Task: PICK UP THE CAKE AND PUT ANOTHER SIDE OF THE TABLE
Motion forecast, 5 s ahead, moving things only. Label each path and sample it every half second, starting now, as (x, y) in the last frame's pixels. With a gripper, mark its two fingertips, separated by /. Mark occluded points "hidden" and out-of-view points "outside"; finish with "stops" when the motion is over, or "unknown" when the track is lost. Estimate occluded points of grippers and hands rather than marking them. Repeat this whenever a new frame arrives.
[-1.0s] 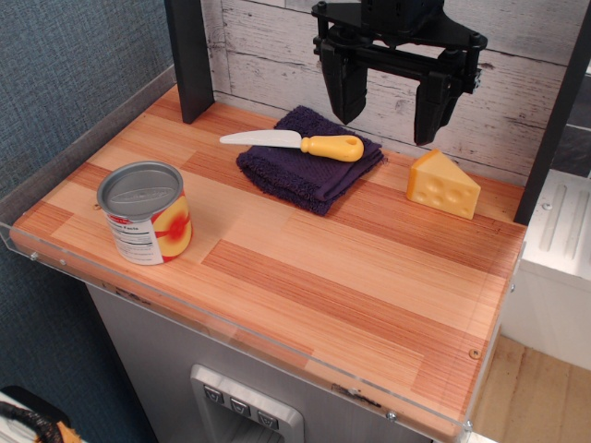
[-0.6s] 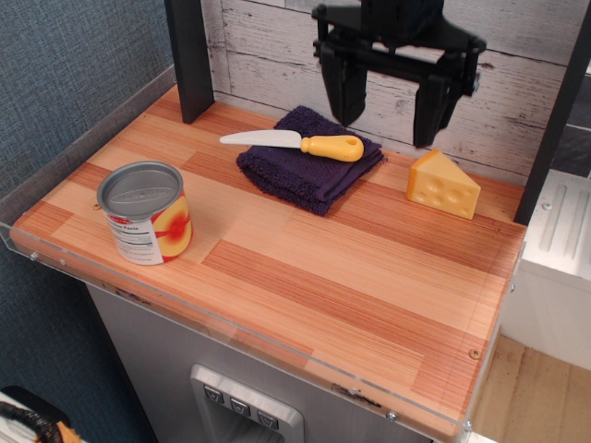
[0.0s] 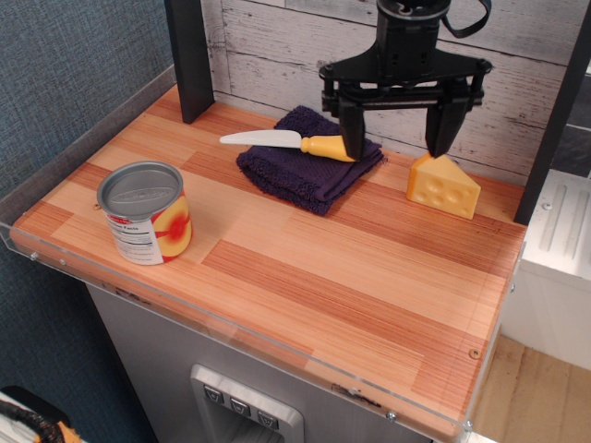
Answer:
yellow cheese wedge: (441, 184) (441, 184) (441, 184) (441, 184) (441, 184) (441, 184) (441, 182) (441, 180) (428, 179) (399, 185) (379, 235)
black robot gripper: (355, 159)/(437, 155) (399, 151)/(465, 136) (419, 155)/(478, 143) (412, 170)/(471, 162) (405, 177)/(463, 167) (405, 183)/(463, 173) (405, 180)/(461, 172) (407, 175)/(459, 169) (395, 168)/(447, 170) (365, 170)/(427, 177) (349, 219)/(406, 230)

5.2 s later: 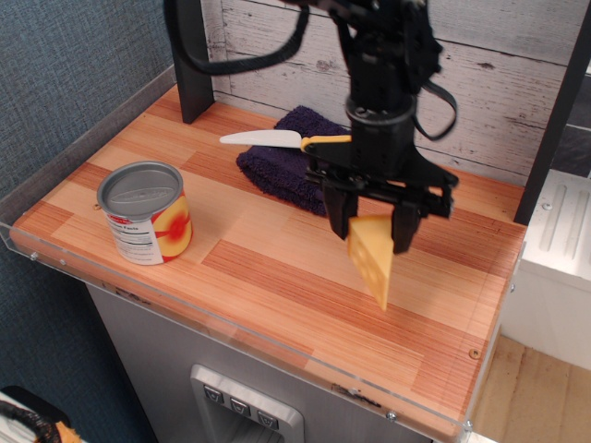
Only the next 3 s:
yellow cheese wedge: (371, 256) (367, 294) (364, 317) (368, 322) stops
black robot gripper: (343, 238)/(398, 252) (338, 272)/(397, 293) (336, 294)/(394, 317) (333, 302)/(396, 326) (325, 308)/(396, 333) (333, 266)/(410, 287) (318, 215)/(394, 231)

